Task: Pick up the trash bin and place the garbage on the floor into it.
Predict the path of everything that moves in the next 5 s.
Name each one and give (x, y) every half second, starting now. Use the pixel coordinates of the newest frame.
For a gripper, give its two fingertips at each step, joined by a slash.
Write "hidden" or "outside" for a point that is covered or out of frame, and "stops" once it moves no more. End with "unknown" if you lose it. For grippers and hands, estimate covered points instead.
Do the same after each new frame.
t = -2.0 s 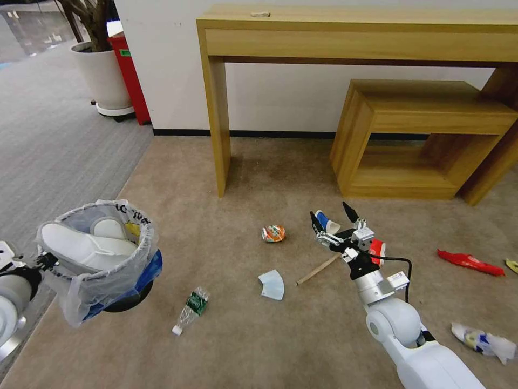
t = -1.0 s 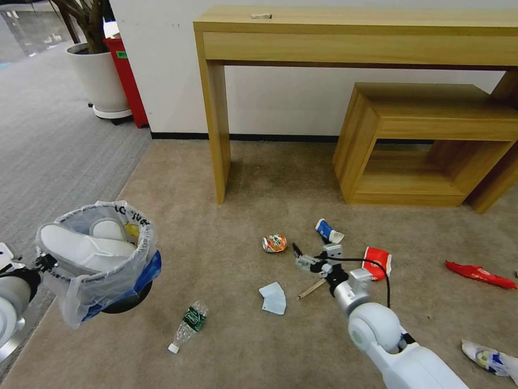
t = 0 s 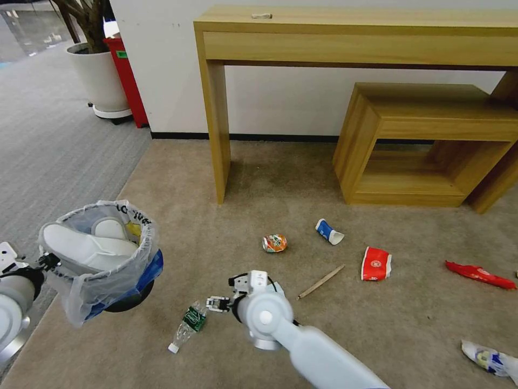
trash bin with plastic liner: (103, 259) (104, 259) (106, 259) (107, 260) (108, 261) (108, 261) (110, 262) (112, 262) (114, 263) (118, 263) (130, 263)
clear plastic bottle with green label: (189, 326) (189, 326) (189, 326) (189, 326) (189, 326) (190, 324) (190, 323) (190, 323) (189, 323) (190, 317) (197, 291)
robot's left gripper: (56, 254)/(57, 253) (58, 255)/(59, 254) (61, 255)/(62, 254) (62, 255)/(63, 254) (61, 256)/(62, 256) (63, 256)/(64, 256) (63, 257)/(64, 256) (67, 256)/(68, 256) (69, 257)/(70, 257) (71, 257)/(72, 256) (74, 257)/(75, 256)
robot's right gripper: (240, 303)/(210, 300) (225, 315)/(195, 311) (214, 321)/(183, 317) (210, 314)/(181, 311) (222, 311)/(194, 309) (217, 316)/(199, 315) (215, 317)/(196, 317) (218, 313)/(191, 314) (214, 314)/(199, 315) (203, 310)/(196, 310) (199, 299)/(199, 299)

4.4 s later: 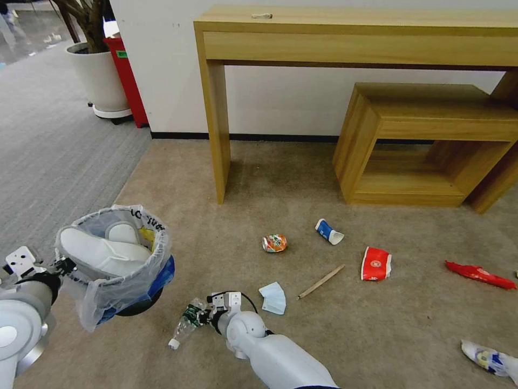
trash bin with plastic liner: (116, 263) (127, 263) (139, 263) (155, 265) (178, 272) (193, 280) (195, 279) (198, 278) (201, 276) (208, 276) (209, 276)
clear plastic bottle with green label: (189, 323) (195, 297) (202, 271) (225, 233) (255, 184) (253, 169) (237, 188) (221, 207) (212, 219) (216, 214) (223, 215)
robot's left gripper: (71, 257)/(72, 257) (73, 257)/(74, 256) (80, 256)/(81, 255) (120, 255)/(121, 255) (135, 255)/(136, 254) (159, 265)/(160, 265) (171, 266)/(172, 266) (164, 261)/(165, 260) (164, 257)/(164, 257) (170, 257)/(171, 257) (172, 257)/(173, 257)
robot's right gripper: (204, 311)/(196, 312) (199, 301)/(198, 301) (190, 278)/(190, 278) (237, 211)/(237, 211) (277, 181)/(277, 181) (253, 153)/(253, 153) (208, 177)/(208, 177) (219, 203)/(219, 203) (224, 208)/(222, 213) (229, 202)/(216, 228) (234, 201)/(218, 241)

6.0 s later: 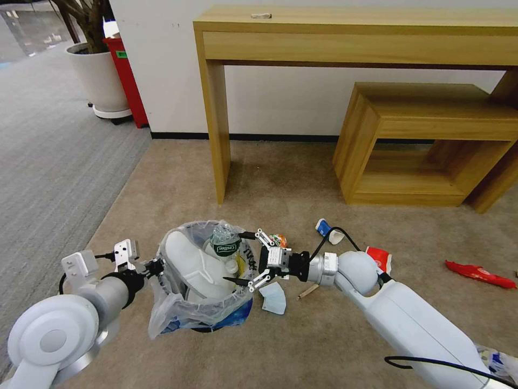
trash bin with plastic liner: (206, 277) (203, 275) (205, 271) (207, 274) (208, 276) (210, 276) (210, 276) (208, 277) (197, 270) (174, 267) (172, 267)
clear plastic bottle with green label: (227, 246) (231, 245) (235, 241) (234, 244) (232, 247) (234, 255) (238, 257) (227, 279) (216, 271) (193, 267) (190, 267)
robot's left gripper: (170, 255)/(171, 255) (169, 254)/(170, 253) (167, 253)/(168, 253) (167, 255)/(168, 254) (172, 256)/(173, 256) (174, 256)/(175, 255) (173, 256)/(174, 255) (172, 257)/(173, 256) (159, 252)/(160, 251) (139, 250)/(140, 249) (131, 249)/(132, 249)
robot's right gripper: (234, 236)/(226, 278) (238, 237)/(232, 279) (245, 231)/(239, 275) (247, 236)/(242, 281) (241, 239)/(235, 284) (248, 257)/(253, 303) (249, 249)/(253, 298) (257, 269)/(264, 316) (275, 198)/(255, 236) (345, 199)/(312, 207) (348, 229)/(316, 234)

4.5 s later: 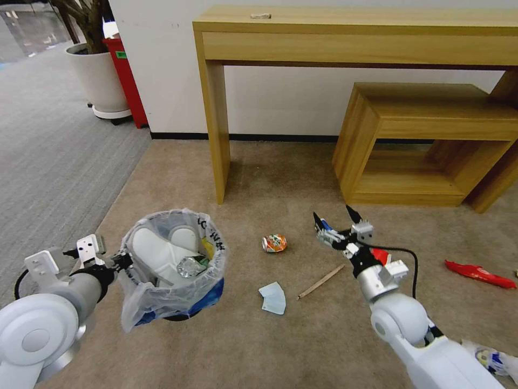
light blue face mask: (274, 298) (274, 298) (274, 298) (274, 298) (274, 298) (274, 298) (274, 298) (274, 298) (274, 296) (275, 295) (284, 275)
robot's right gripper: (345, 199)/(312, 207) (348, 229)/(316, 234) (329, 246)/(301, 258) (305, 274)/(286, 296) (304, 295)/(285, 317) (292, 291)/(275, 313) (290, 289)/(274, 312) (285, 291)/(275, 307) (284, 297)/(280, 303) (284, 295)/(284, 296) (290, 279)/(290, 279)

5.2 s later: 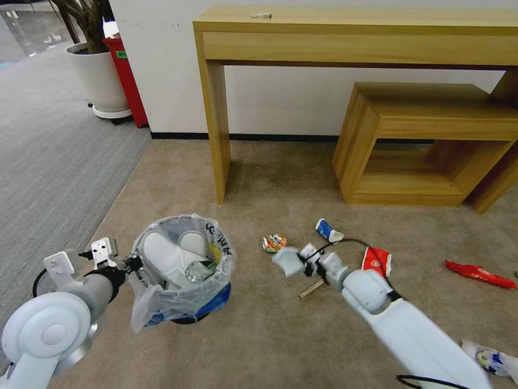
trash bin with plastic liner: (183, 271) (198, 276) (214, 281) (222, 281) (224, 277) (225, 275) (223, 272) (207, 273) (187, 270) (165, 265) (158, 261)
clear plastic bottle with green label: (201, 271) (216, 278) (230, 285) (238, 286) (241, 283) (241, 282) (239, 281) (223, 279) (203, 274) (183, 268) (176, 263)
light blue face mask: (289, 261) (265, 230) (241, 200) (227, 211) (222, 245) (234, 256) (244, 256) (230, 255) (209, 252) (188, 246) (181, 241)
robot's left gripper: (144, 253)/(145, 252) (168, 260)/(169, 259) (183, 263)/(184, 263) (187, 259)/(188, 259) (189, 256)/(190, 255) (191, 252)/(192, 252) (188, 250)/(189, 249) (178, 249)/(179, 249) (140, 253)/(141, 252) (116, 247)/(117, 246) (117, 245)/(118, 245)
robot's right gripper: (296, 255)/(296, 255) (300, 189)/(300, 189) (261, 168)/(261, 168) (237, 206)/(237, 206) (237, 228)/(235, 234) (249, 218)/(238, 247) (262, 213)/(248, 253) (271, 206)/(257, 246) (383, 155)/(345, 162) (447, 170)/(402, 171) (442, 173)/(397, 175)

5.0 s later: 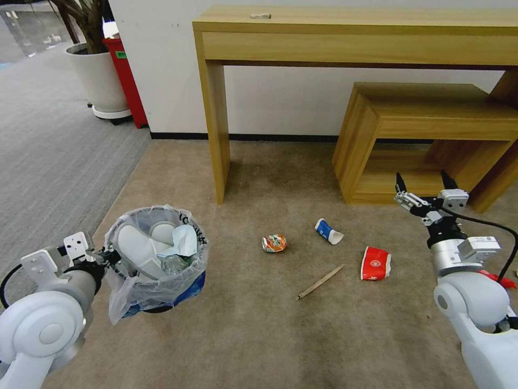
robot's right gripper: (442, 173)/(397, 175) (439, 173)/(394, 175) (435, 172)/(391, 175) (431, 175)/(388, 177) (425, 176)/(383, 179) (418, 178)/(376, 181) (417, 182)/(375, 185) (380, 243)/(345, 240) (334, 289)/(306, 279) (310, 298)/(284, 287) (319, 306)/(293, 295)

